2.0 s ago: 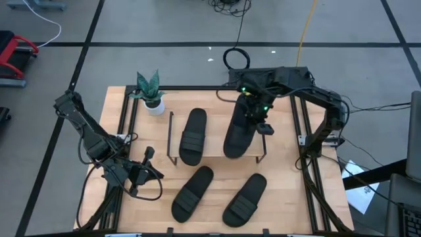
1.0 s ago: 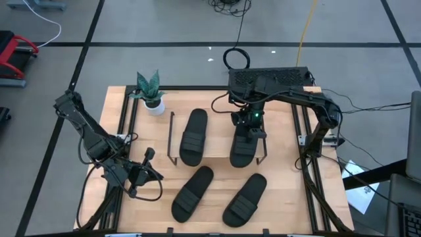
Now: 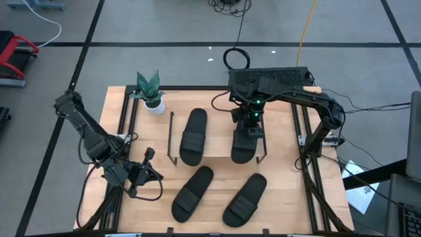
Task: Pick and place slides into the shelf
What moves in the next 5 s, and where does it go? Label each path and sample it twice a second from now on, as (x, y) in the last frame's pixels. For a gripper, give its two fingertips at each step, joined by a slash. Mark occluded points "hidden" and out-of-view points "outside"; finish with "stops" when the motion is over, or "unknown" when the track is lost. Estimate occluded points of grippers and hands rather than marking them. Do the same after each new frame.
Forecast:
robot's left gripper: (163, 178)/(163, 179) (163, 178)/(163, 179) (164, 178)/(163, 179) (163, 178)/(163, 179) (163, 178)/(163, 179) (163, 178)/(163, 179) (163, 178)/(163, 179) (158, 186)/(158, 187) (151, 145)/(151, 145) (146, 135)/(146, 135) (148, 139)/(148, 139)
robot's right gripper: (249, 136)/(247, 130) (253, 129)/(251, 122) (272, 116)/(272, 116) (271, 123)/(271, 123) (267, 125)/(267, 125) (262, 125)/(262, 125) (267, 117)/(267, 117) (266, 130)/(266, 130) (253, 133)/(253, 133) (262, 138)/(262, 138) (266, 143)/(266, 143)

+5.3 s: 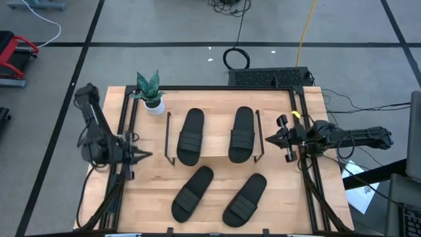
black slide sandal: (192, 194) (192, 194) (192, 194) (192, 194) (192, 194) (192, 194) (192, 194) (193, 192) (193, 189) (196, 185) (197, 176)
robot's left gripper: (152, 154)/(152, 154) (161, 190)/(161, 190) (174, 204)/(174, 211) (190, 207)/(190, 221) (189, 203)/(186, 218) (185, 199)/(182, 212) (188, 192)/(185, 205) (191, 187)/(189, 196) (188, 189)/(188, 189) (195, 184)/(195, 184) (199, 175)/(199, 175)

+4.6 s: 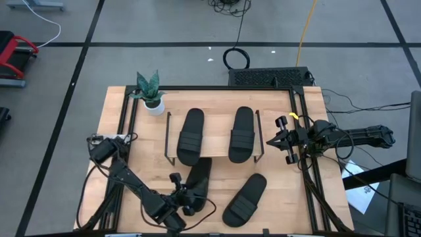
black slide sandal: (197, 184) (197, 174) (194, 170) (194, 170) (195, 170) (195, 170) (195, 170) (195, 170) (195, 165) (195, 158) (195, 156)
robot's left gripper: (197, 184)/(197, 184) (198, 172)/(198, 172) (194, 167)/(194, 167) (192, 168)/(195, 173) (192, 169)/(195, 180) (193, 185)/(193, 193) (201, 209)/(201, 209) (198, 202)/(198, 203) (197, 194)/(197, 194) (197, 184)/(197, 184) (197, 200)/(197, 200)

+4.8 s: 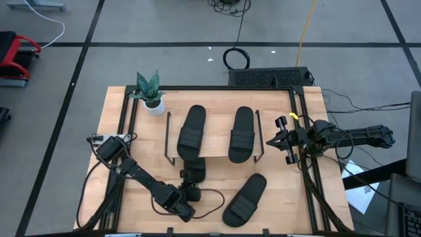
robot's left gripper: (197, 186)/(197, 186) (196, 228)/(196, 228) (176, 170)/(176, 170) (156, 151)/(156, 151) (157, 173)/(157, 173) (150, 167)/(150, 167) (153, 162)/(153, 162) (153, 161)/(153, 161) (154, 160)/(153, 161) (155, 156)/(155, 157) (157, 154)/(157, 155)
robot's right gripper: (267, 142)/(267, 142) (267, 142)/(267, 142) (265, 143)/(265, 143) (265, 142)/(265, 142) (263, 144)/(263, 144) (263, 146)/(263, 146) (268, 155)/(268, 155) (267, 173)/(267, 170) (266, 201)/(266, 198) (252, 217)/(252, 212) (251, 220)/(249, 210)

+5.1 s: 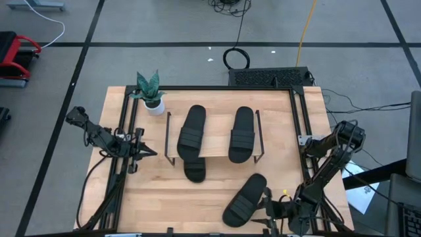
black slide sandal: (245, 201) (245, 201) (245, 201) (244, 200) (243, 200) (237, 196) (230, 188) (229, 185) (229, 185) (230, 183) (233, 177)
robot's right gripper: (251, 221)/(250, 212) (255, 208)/(256, 201) (251, 209)/(252, 203) (251, 211)/(251, 205) (248, 205)/(248, 204) (239, 200)/(239, 199) (233, 187)/(233, 186) (235, 191)/(233, 183) (239, 202)/(238, 197) (227, 217)/(227, 217) (228, 202)/(228, 202)

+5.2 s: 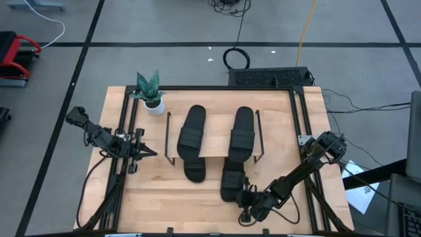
black slide sandal: (234, 174) (234, 174) (234, 174) (234, 171) (231, 164) (230, 161) stops
robot's left gripper: (157, 155)/(157, 155) (157, 154)/(157, 155) (157, 154)/(157, 155) (157, 154)/(157, 155) (157, 155)/(157, 155) (157, 154)/(157, 155) (157, 154)/(157, 155) (157, 154)/(157, 155) (157, 154)/(157, 155) (155, 157)/(155, 158) (149, 136)/(149, 138)
robot's right gripper: (228, 199)/(228, 199) (227, 207)/(227, 207) (227, 217)/(227, 217) (228, 205)/(228, 205) (222, 200)/(222, 200) (222, 196)/(222, 196) (222, 189)/(222, 189) (225, 192)/(225, 192) (238, 187)/(238, 187) (233, 194)/(233, 194) (246, 152)/(246, 152)

